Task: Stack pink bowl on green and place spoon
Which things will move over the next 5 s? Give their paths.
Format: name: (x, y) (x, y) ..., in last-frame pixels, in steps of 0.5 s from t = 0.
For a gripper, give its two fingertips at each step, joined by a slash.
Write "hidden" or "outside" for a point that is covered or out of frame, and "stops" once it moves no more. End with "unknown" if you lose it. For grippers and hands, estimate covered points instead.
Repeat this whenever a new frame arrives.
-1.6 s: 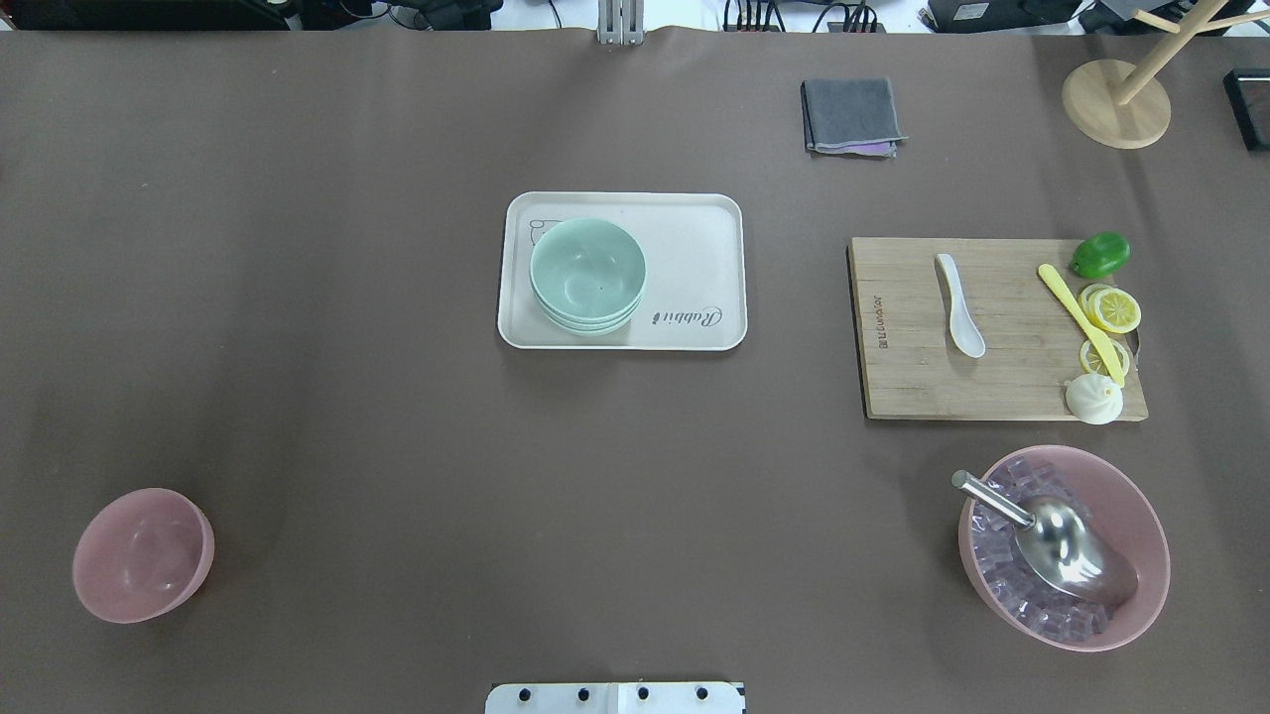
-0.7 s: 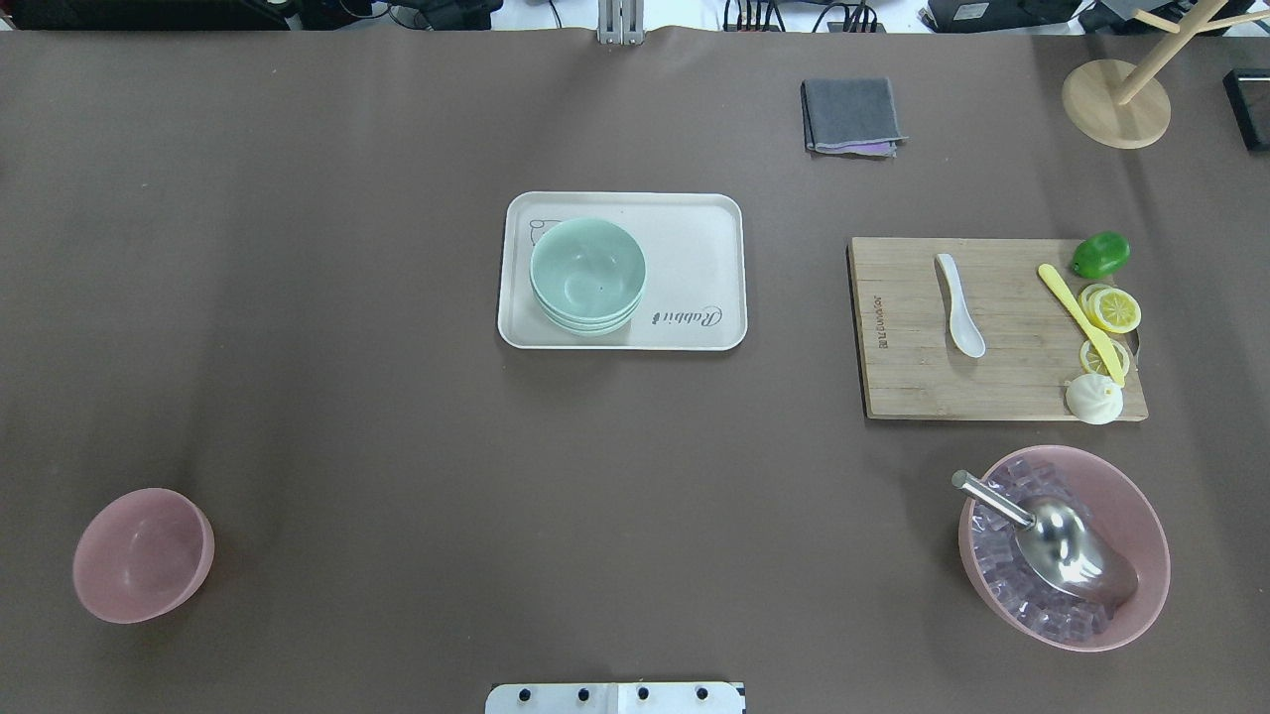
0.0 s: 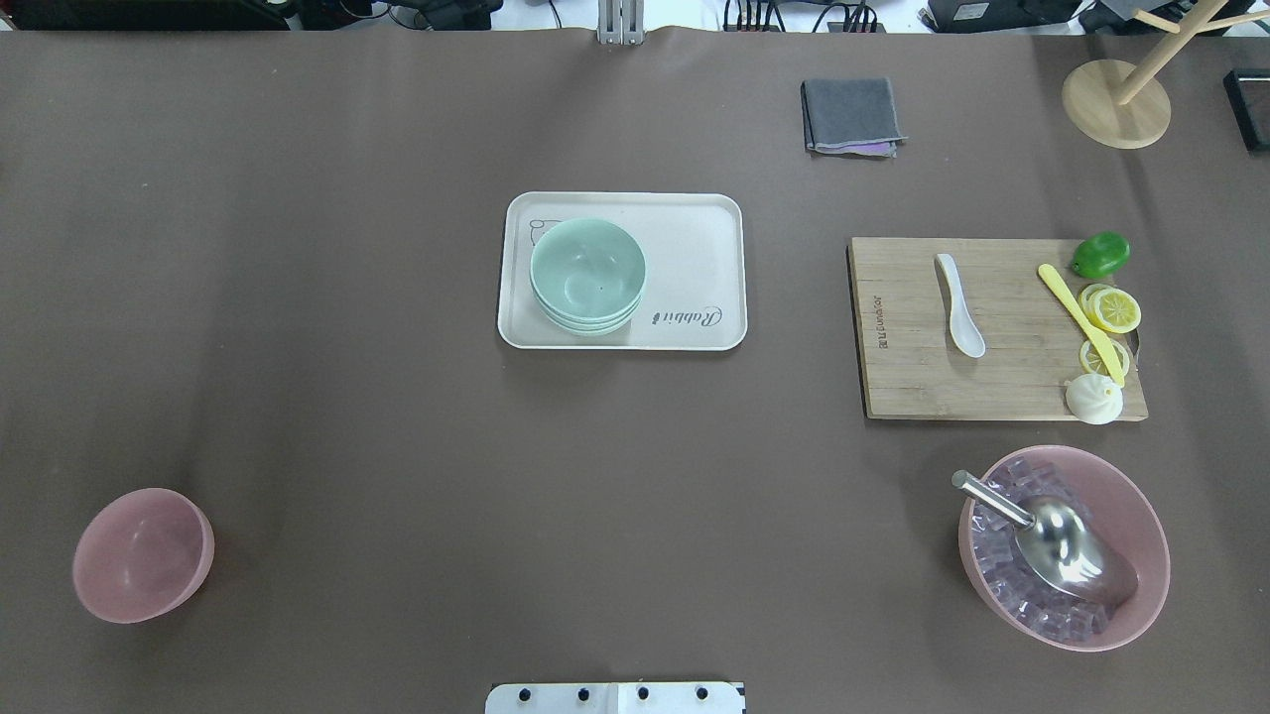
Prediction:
robot's left gripper: outside outside outside outside outside outside outside outside outside/(52, 275) (12, 412)/(78, 405) (57, 502)/(118, 495)

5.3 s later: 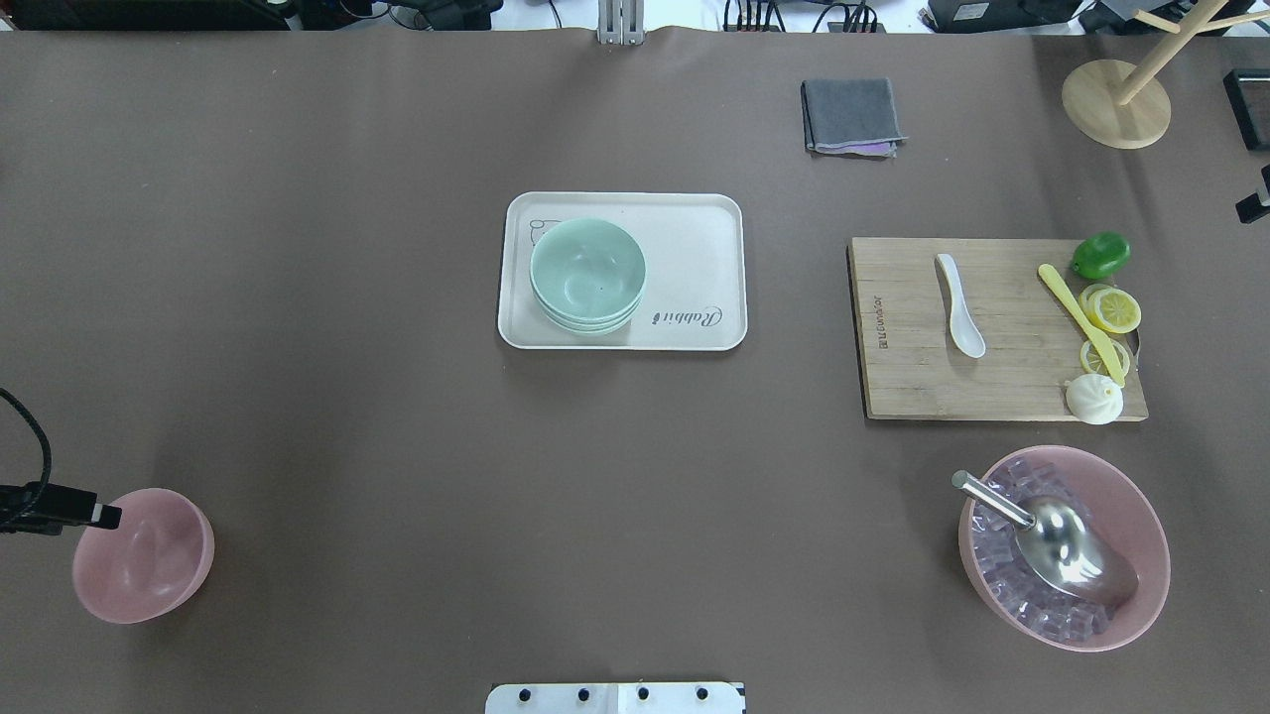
small pink bowl: (143, 555) (143, 555) (144, 555) (151, 546) (160, 513) (242, 418) (345, 324) (438, 248) (492, 212) (503, 208) (513, 206)
robot's left gripper: (59, 522)/(118, 516) (75, 536)/(117, 532) (77, 547)/(117, 544) (102, 549)/(104, 549) (108, 530)/(111, 530) (183, 443)/(186, 442) (285, 349)/(287, 348) (393, 274)/(396, 272) (435, 246)/(438, 244) (446, 243)/(448, 241) (455, 240)/(458, 239)
robot's right gripper: (1246, 215)/outside (1234, 218)/outside (1229, 218)/outside (1227, 217)/outside (1226, 219)/outside (1117, 224)/(1195, 223) (986, 242)/(1058, 242) (946, 268)/(1013, 265) (938, 287)/(998, 281) (944, 290)/(987, 286) (958, 286)/(963, 285)

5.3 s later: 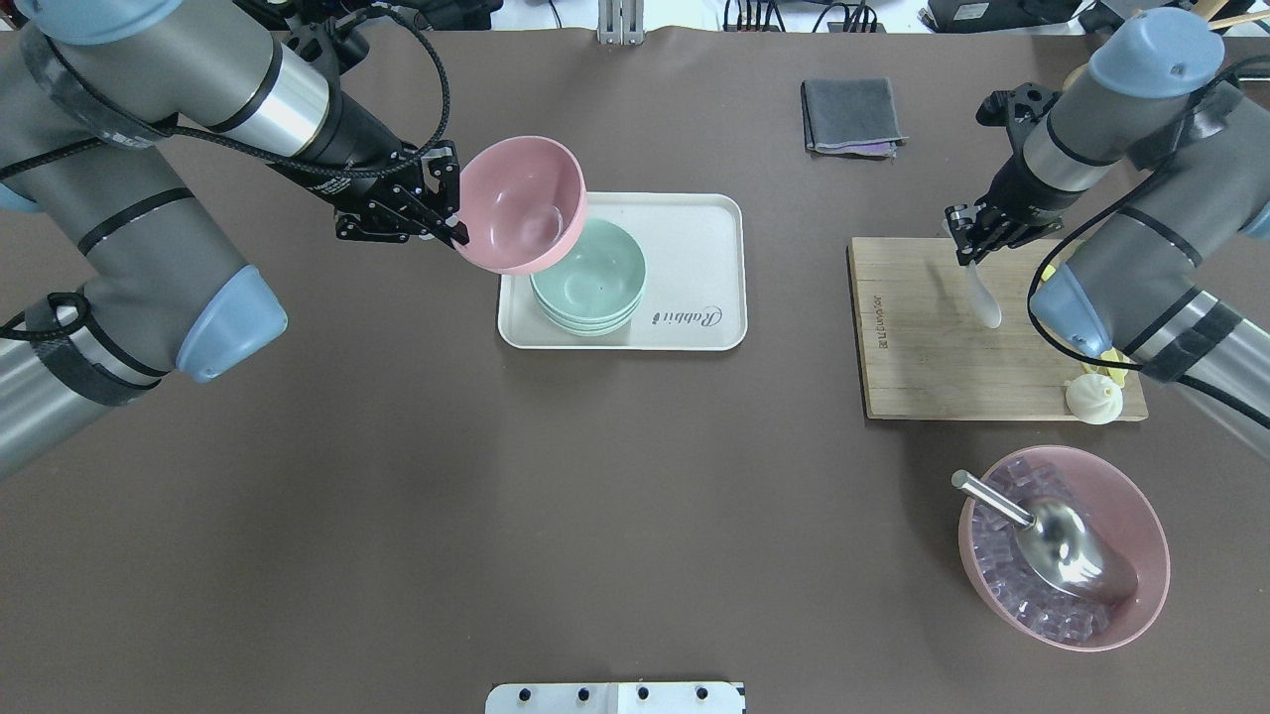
small pink bowl: (520, 204) (554, 223) (586, 240) (589, 238) (589, 236) (589, 238) (591, 246) (591, 251) (591, 256) stops
white soup spoon: (976, 280) (974, 266) (972, 254) (970, 252) (968, 250) (968, 250) (960, 242) (954, 237) (948, 232) (934, 224) (905, 210)
robot's left gripper: (461, 240)/(464, 238) (502, 258)/(505, 257) (530, 267)/(532, 265) (534, 265)/(537, 264) (536, 261)/(538, 260) (536, 262)/(538, 261) (539, 270)/(541, 268) (539, 274)/(542, 272) (541, 278)/(543, 277) (541, 279)/(543, 278) (526, 281)/(557, 269)
robot's right gripper: (964, 262)/(970, 261) (966, 236)/(971, 236) (962, 231)/(967, 231) (960, 230)/(965, 230) (956, 228)/(962, 228) (956, 227)/(962, 227) (947, 220)/(953, 220) (943, 217)/(949, 217) (936, 212)/(942, 212) (912, 197)/(918, 197) (899, 190)/(905, 191)

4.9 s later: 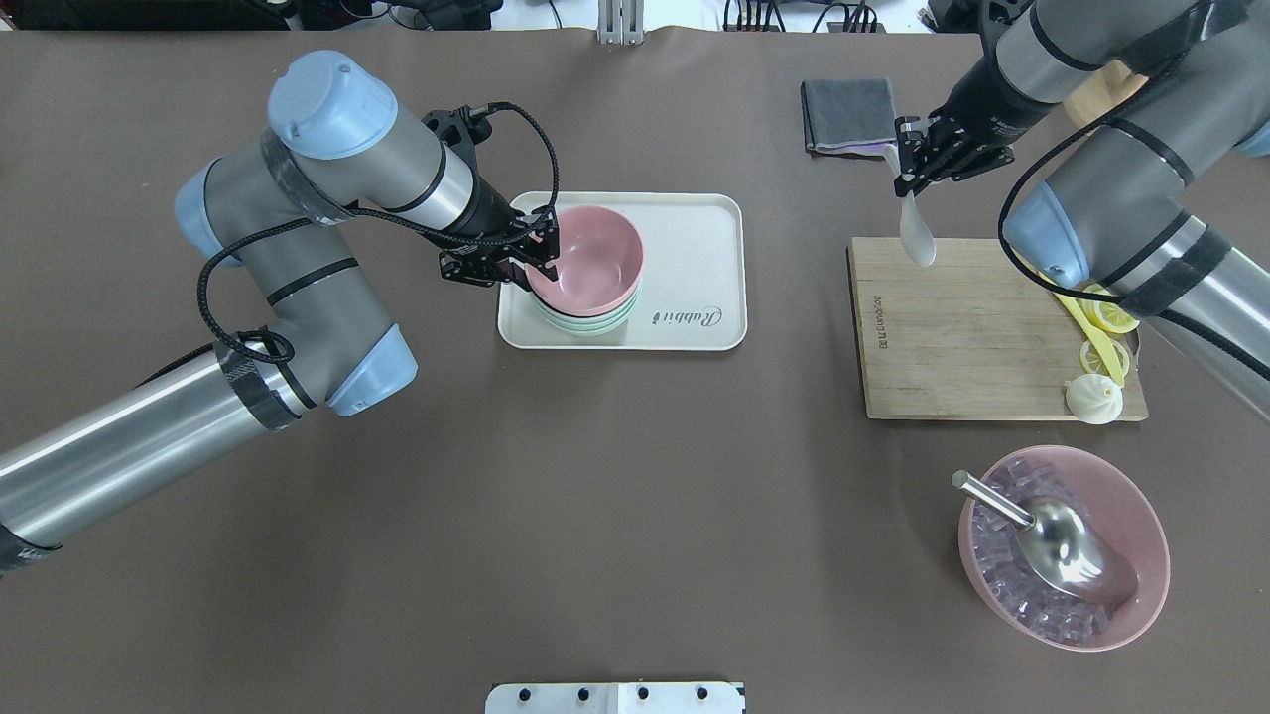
white soup spoon: (911, 214) (882, 194) (751, 190) (653, 224) (609, 230) (598, 238) (591, 254) stops
robot's left gripper: (535, 281)/(548, 275) (508, 275)/(575, 248) (474, 227)/(541, 194) (347, 210)/(412, 180) (313, 214)/(378, 185) (307, 218)/(372, 191) (307, 216)/(371, 189) (252, 190)/(317, 168) (33, 144)/(107, 151) outside outside
robot's right gripper: (901, 192)/(907, 192) (868, 171)/(874, 172) (755, 162)/(761, 164) (644, 197)/(650, 199) (615, 196)/(621, 198) (607, 191)/(622, 197) (584, 173)/(655, 203) (719, 174)/(797, 187) (1011, 183)/(1097, 164) outside outside

